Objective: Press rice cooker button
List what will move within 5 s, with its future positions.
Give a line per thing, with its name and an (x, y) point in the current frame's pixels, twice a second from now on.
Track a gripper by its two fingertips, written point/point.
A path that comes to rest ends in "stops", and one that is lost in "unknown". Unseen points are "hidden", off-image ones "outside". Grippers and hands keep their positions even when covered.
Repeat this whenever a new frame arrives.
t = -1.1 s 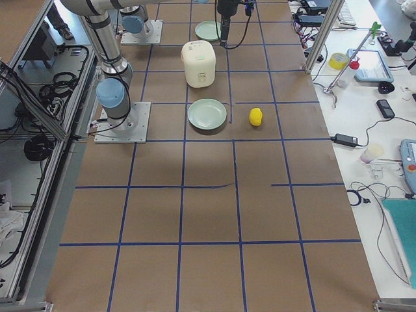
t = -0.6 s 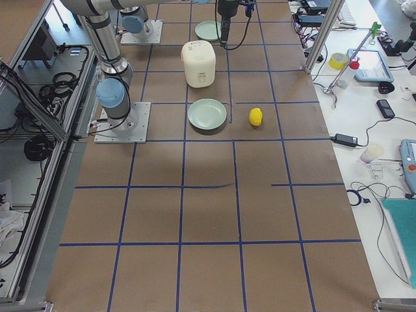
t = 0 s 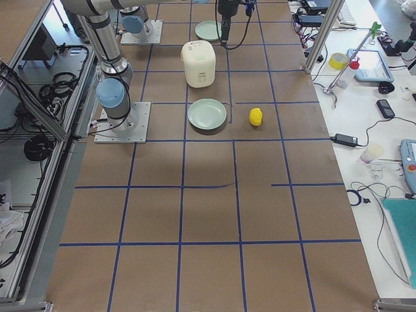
black robot gripper: (223, 46)/(225, 46) (222, 47)/(224, 47) (221, 48)/(223, 48) (220, 49)/(222, 49) (211, 49)/(213, 49) (204, 50)/(206, 50) (200, 52)/(202, 52) (196, 54)/(198, 54) (196, 57)/(198, 57) (195, 58)/(197, 58) (200, 49)/(202, 49)

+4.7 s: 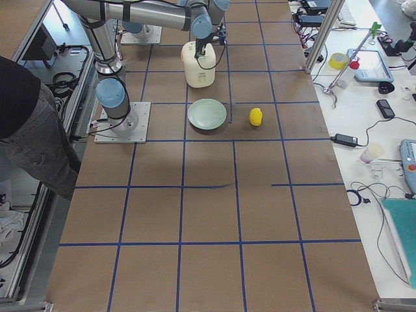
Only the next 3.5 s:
cream rice cooker: (199, 64) (198, 62) (198, 59) (198, 55) (198, 51) stops
black robot gripper: (196, 58)/(198, 58) (202, 44)/(204, 44) (209, 41)/(211, 41) (216, 46)/(218, 46) (223, 51)/(225, 51) (224, 54)/(226, 54) (224, 57)/(226, 57) (224, 59)/(226, 59)

